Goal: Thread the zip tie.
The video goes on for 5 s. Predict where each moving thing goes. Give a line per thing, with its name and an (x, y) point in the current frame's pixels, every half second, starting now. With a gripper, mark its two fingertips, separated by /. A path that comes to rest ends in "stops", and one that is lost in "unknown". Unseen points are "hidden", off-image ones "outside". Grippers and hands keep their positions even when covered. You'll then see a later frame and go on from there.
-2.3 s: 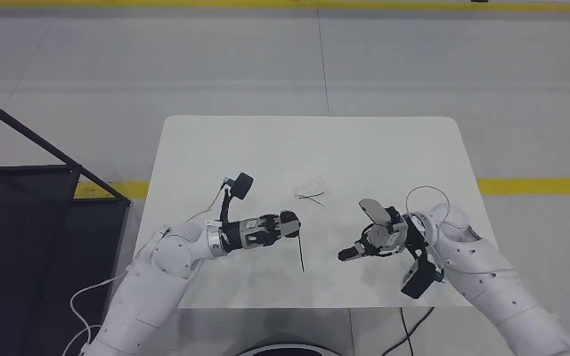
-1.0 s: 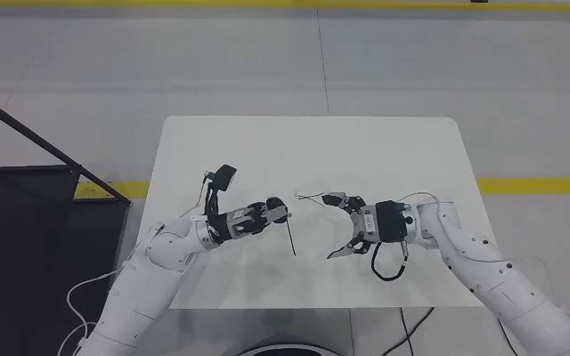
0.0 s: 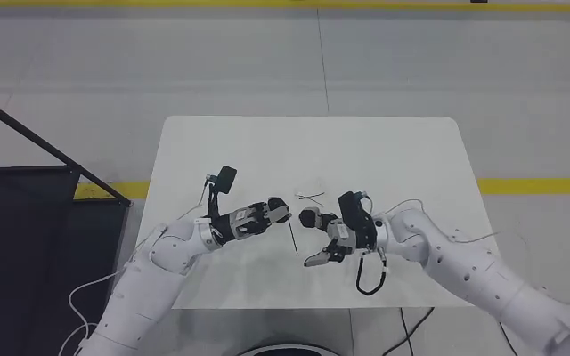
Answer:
black zip tie: (292, 232) (294, 233) (291, 228) (291, 223) (291, 214) (304, 202) (305, 200) (300, 202) stops
robot's left gripper: (289, 206)/(289, 206) (291, 207)/(291, 207) (290, 204)/(290, 205) (264, 185)/(264, 207) (266, 188)/(266, 209) (267, 186)/(271, 207) (266, 184)/(275, 204) (276, 177)/(296, 201) (292, 180)/(303, 191) (297, 182)/(305, 191) (301, 185)/(302, 187)
robot's right gripper: (307, 266)/(301, 213) (292, 243)/(291, 225) (288, 232)/(288, 231) (288, 226)/(288, 226) (288, 215)/(288, 215) (302, 200)/(303, 199) (303, 199)/(303, 199) (299, 200)/(299, 200) stops

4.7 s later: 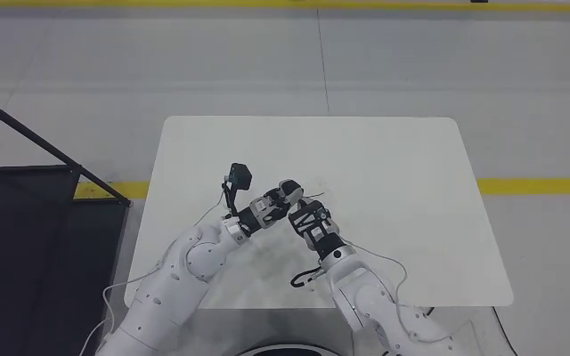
robot's left gripper: (299, 184)/(304, 189) (300, 185)/(301, 186) (298, 184)/(299, 184) (295, 183)/(295, 183) (296, 183)/(296, 183) (297, 191)/(297, 191) (302, 194)/(302, 194) (302, 195)/(302, 195) (301, 195)/(301, 195) (296, 185)/(300, 202) (279, 177)/(289, 213)
robot's right gripper: (298, 199)/(298, 199) (299, 199)/(299, 198) (289, 205)/(312, 193) (289, 227)/(330, 194) (289, 230)/(328, 196) (299, 239)/(315, 201) (301, 233)/(308, 203) (306, 225)/(309, 207) (299, 222)/(301, 215) (305, 211)/(305, 211) (324, 201)/(324, 201)

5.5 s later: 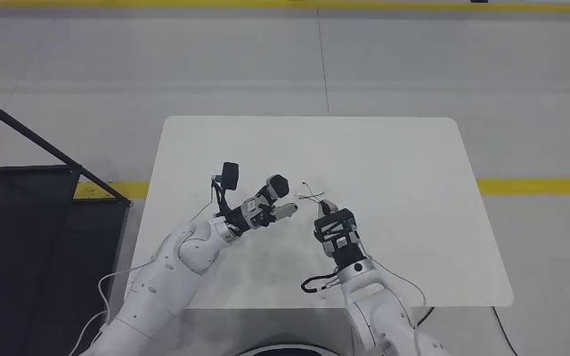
black zip tie: (314, 196) (317, 195) (317, 194) (316, 193) (316, 191) (313, 188) (312, 188) (304, 182) (303, 193) (287, 184) (255, 179)
robot's left gripper: (283, 178)/(295, 209) (288, 173)/(305, 199) (301, 176)/(315, 194) (310, 182)/(313, 185) (307, 178)/(316, 189) (313, 177)/(317, 183) (314, 178)/(314, 178) (305, 171)/(305, 172) (308, 187)/(308, 187) (288, 173)/(288, 173) (256, 172)/(256, 172)
robot's right gripper: (319, 201)/(319, 201) (325, 201)/(325, 200) (324, 199)/(324, 199) (325, 197)/(325, 197) (326, 196)/(326, 196) (323, 196)/(323, 196) (322, 196)/(322, 196) (303, 205)/(349, 196) (297, 219)/(349, 200) (295, 221)/(346, 199) (287, 226)/(334, 197)

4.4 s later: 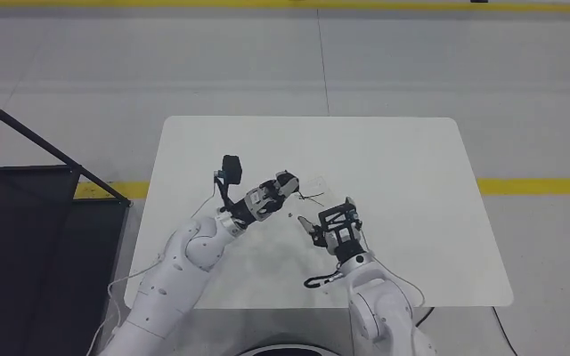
black zip tie: (295, 185) (255, 179) (254, 180) (247, 177) stops
robot's left gripper: (298, 177)/(298, 177) (257, 171)/(257, 171) (256, 171)/(256, 172) (248, 169)/(249, 169) stops
robot's right gripper: (297, 219)/(349, 200) (287, 226)/(335, 197) (281, 225)/(327, 195) (291, 202)/(313, 190) (293, 197)/(305, 190) (294, 197)/(302, 192) (296, 196)/(300, 193) (300, 196)/(300, 195) (298, 197)/(300, 196) (302, 188)/(302, 188) (309, 200)/(310, 200)

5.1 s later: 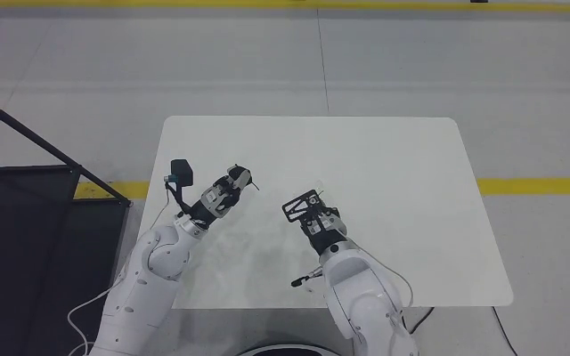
black zip tie: (247, 177) (262, 183) (275, 197) (279, 201) (283, 207) (285, 211) stops
thin black zip tie: (317, 199) (298, 200) (295, 212) (289, 220) (288, 224) (290, 223) (292, 221) stops
robot's left gripper: (248, 169)/(249, 169) (264, 176)/(264, 176) (282, 192)/(282, 193) (282, 192)/(282, 193) (287, 202)/(288, 202) (290, 207)/(290, 207) stops
robot's right gripper: (309, 201)/(310, 200) (294, 203)/(294, 203) (301, 222)/(301, 222) (296, 232)/(297, 231) (295, 239)/(296, 238) (296, 233)/(296, 233) (298, 233)/(298, 232) (299, 230)/(299, 229) stops

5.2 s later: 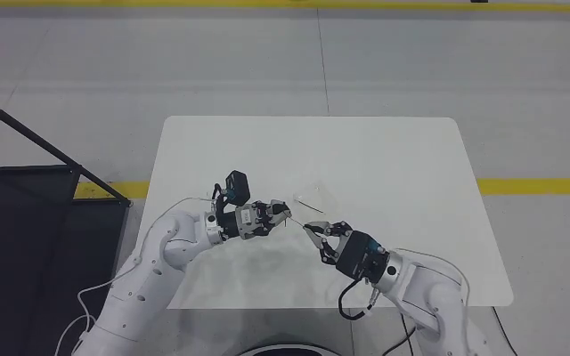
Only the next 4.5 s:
thin black zip tie: (296, 221) (300, 215) (302, 208) (303, 206) (300, 209) (294, 214) (289, 218) stops
robot's right gripper: (303, 226)/(303, 225) (309, 220)/(309, 219) (312, 214)/(312, 213) (308, 215)/(308, 215) (299, 223)/(299, 222) (290, 229)/(291, 229) (284, 235)/(284, 234) (288, 229)/(289, 229) (287, 232)/(287, 232) (286, 233)/(286, 233)

